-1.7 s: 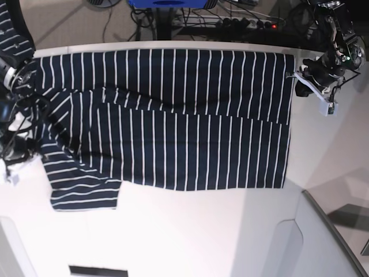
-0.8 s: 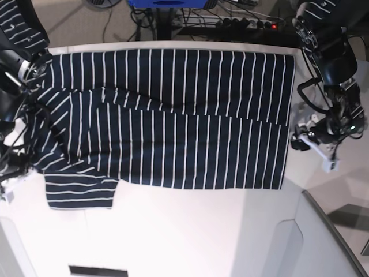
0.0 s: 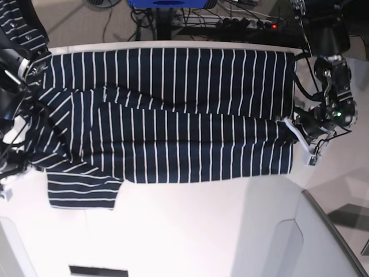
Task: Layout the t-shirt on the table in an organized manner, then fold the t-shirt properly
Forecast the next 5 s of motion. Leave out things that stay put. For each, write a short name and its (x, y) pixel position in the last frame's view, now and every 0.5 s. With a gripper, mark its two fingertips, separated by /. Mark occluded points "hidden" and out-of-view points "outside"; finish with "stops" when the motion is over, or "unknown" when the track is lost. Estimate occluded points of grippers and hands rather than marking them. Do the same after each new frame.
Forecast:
navy white-striped t-shirt: (160, 120) (158, 116) (157, 112) (156, 109) (157, 110) (160, 115) (164, 121) (164, 123) stops
robot's left gripper: (288, 139)/(288, 139) (289, 101)/(288, 101) (322, 120)/(301, 119) (302, 140)/(284, 145) (286, 141)/(285, 141) (301, 175)/(300, 175) (305, 190)/(304, 190) (305, 183)/(305, 183) (303, 176)/(302, 176) (303, 176)/(302, 176) (303, 171)/(302, 171)
robot's right gripper: (31, 172)/(30, 172) (31, 172)/(30, 172) (31, 172)/(30, 172) (31, 172)/(31, 172) (31, 171)/(31, 171) (41, 183)/(40, 183) (30, 197)/(29, 197) (31, 192)/(30, 192) (49, 171)/(40, 168) (42, 166)/(32, 163) (39, 161)/(21, 154)

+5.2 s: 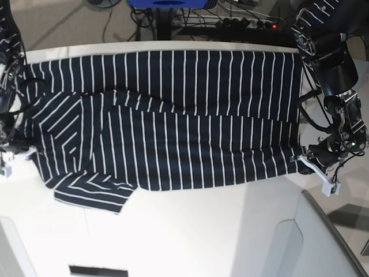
robot's left gripper: (303, 171)/(302, 171) (303, 171)/(302, 172) (303, 171)/(302, 171) (302, 171)/(301, 171) (294, 171)/(293, 171) (293, 171)/(292, 171) (294, 171)/(293, 171) (295, 177)/(294, 177) (296, 177)/(295, 177) (308, 186)/(307, 186) (308, 182)/(307, 182)
robot's right gripper: (35, 158)/(24, 154) (31, 161)/(30, 161) (36, 142)/(35, 142) (40, 131)/(21, 128) (47, 167)/(31, 163) (58, 162)/(42, 159) (49, 158)/(48, 158) (40, 185)/(39, 185) (43, 197)/(42, 197) stops

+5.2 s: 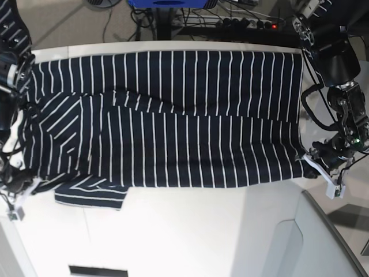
navy white-striped t-shirt: (161, 122) (157, 115) (157, 107) (156, 101) (155, 97) stops
robot's left gripper: (309, 176)/(308, 176) (306, 154)/(305, 154) (312, 138)/(311, 138) (312, 131)/(312, 131) (310, 127)/(310, 127) (294, 109)/(293, 109) (294, 111)/(293, 111) (293, 111)/(292, 111) (294, 112)/(293, 111) (294, 117)/(293, 117) (294, 119)/(293, 119)
robot's right gripper: (38, 194)/(38, 194) (43, 176)/(42, 176) (33, 160)/(33, 160) (32, 141)/(31, 141) (27, 131)/(26, 131) (34, 121)/(33, 121) (32, 142)/(14, 145) (61, 159)/(43, 160) (59, 157)/(56, 157) (41, 176)/(41, 177) (16, 146)/(16, 147)

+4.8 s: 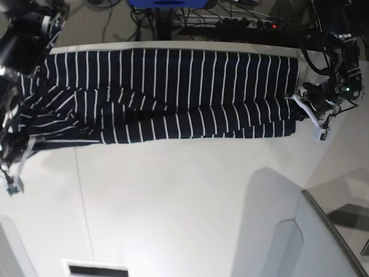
robot's left gripper: (294, 118)/(293, 117) (297, 130)/(296, 130) (297, 129)/(296, 128) (296, 128)/(295, 128) (296, 127)/(295, 127) (284, 119)/(283, 119) (285, 112)/(284, 112) (289, 102)/(288, 102) (311, 120)/(285, 110) (321, 92)/(300, 95) (303, 100)/(283, 105)
robot's right gripper: (24, 161)/(24, 161) (28, 108)/(28, 108) (41, 79)/(41, 80) (56, 72)/(56, 73) (66, 68)/(55, 72) (53, 89)/(31, 95) (64, 106)/(43, 111) (75, 98)/(54, 102) (71, 101)/(50, 106) (59, 112)/(38, 116) (60, 111)/(38, 116)

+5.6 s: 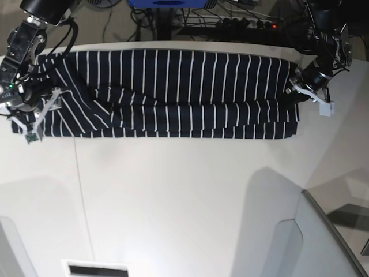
navy white-striped t-shirt: (157, 95) (188, 104) (167, 100) (161, 100) (158, 100) (155, 100) stops
robot's left gripper: (286, 105)/(285, 105) (318, 131)/(317, 131) (259, 118)/(258, 118) (215, 118)/(213, 117) (204, 120)/(202, 120) (195, 117)/(193, 116) (196, 118)/(192, 116) (173, 118)/(153, 102) (202, 119)/(202, 119) (295, 108)/(295, 108) (302, 107)/(302, 107)
robot's right gripper: (60, 112)/(38, 116) (60, 111)/(39, 116) (61, 111)/(39, 116) (60, 111)/(39, 116) (60, 113)/(38, 117) (60, 113)/(38, 117) (60, 113)/(38, 117) (60, 113)/(38, 117) (61, 115)/(40, 120) (159, 147)/(159, 147) (210, 129)/(209, 129)

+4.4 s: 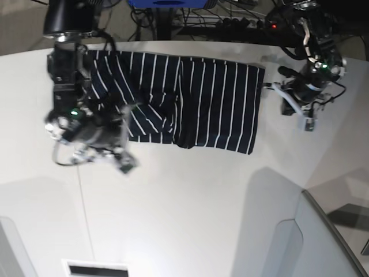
robot's left gripper: (284, 112)/(284, 112) (303, 107)/(303, 107) (298, 98)/(298, 98) (281, 111)/(281, 111) (238, 120)/(238, 120) (248, 111)/(248, 111) (250, 143)/(249, 143) (249, 144)/(249, 144) (295, 117)/(295, 117) (295, 106)/(295, 106) (288, 110)/(288, 110)
robot's right gripper: (129, 145)/(129, 145) (199, 136)/(199, 136) (197, 126)/(197, 126) (203, 132)/(203, 132) (196, 127)/(196, 127) (190, 124)/(190, 124) (199, 135)/(199, 135) (194, 130)/(194, 130) (112, 142)/(86, 151) (69, 113)/(44, 111) (74, 109)/(53, 105)

